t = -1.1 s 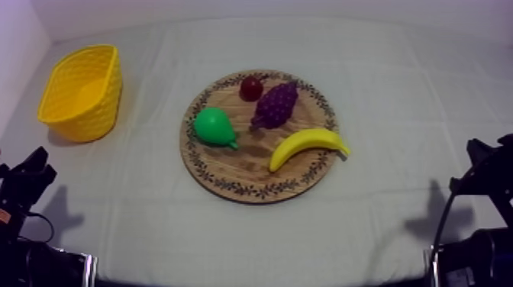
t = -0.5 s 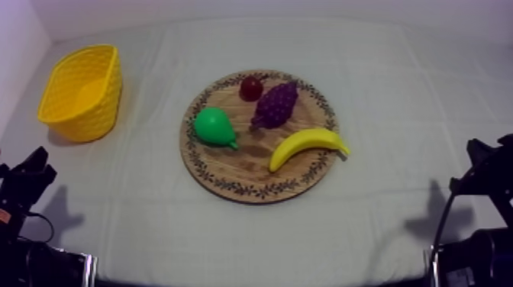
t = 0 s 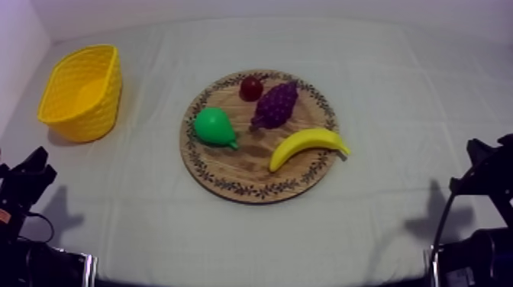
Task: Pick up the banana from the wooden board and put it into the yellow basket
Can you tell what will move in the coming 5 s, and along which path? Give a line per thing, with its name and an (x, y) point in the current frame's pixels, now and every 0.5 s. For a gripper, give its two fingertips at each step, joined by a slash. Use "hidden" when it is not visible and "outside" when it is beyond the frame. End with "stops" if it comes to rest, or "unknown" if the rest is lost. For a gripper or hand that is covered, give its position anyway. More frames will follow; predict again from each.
robot's left gripper: (44, 152)/(45, 152) (50, 130)/(51, 130) (97, 57)/(97, 57) (234, 66)/(234, 67) (268, 117)/(268, 117) (262, 122)/(265, 125) (246, 111)/(278, 144) (262, 115)/(290, 143) (286, 123)/(311, 150) (292, 133)/(311, 152) (294, 140)/(308, 154)

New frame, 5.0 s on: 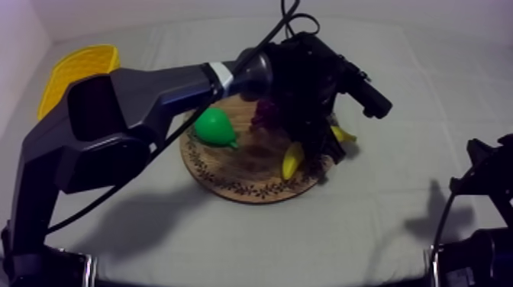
yellow banana: (311, 143) (302, 116) (183, 34) (149, 51) (115, 69) (81, 87) (88, 93) stops
robot's left gripper: (294, 140)/(308, 154) (285, 116)/(300, 129) (172, 47)/(190, 54) (72, 52)/(88, 52) (62, 75)/(78, 74) (75, 97)/(91, 96) (79, 98)/(98, 97) (79, 84)/(92, 83) (64, 70)/(65, 70) (38, 109)/(38, 109) (54, 155)/(54, 155)

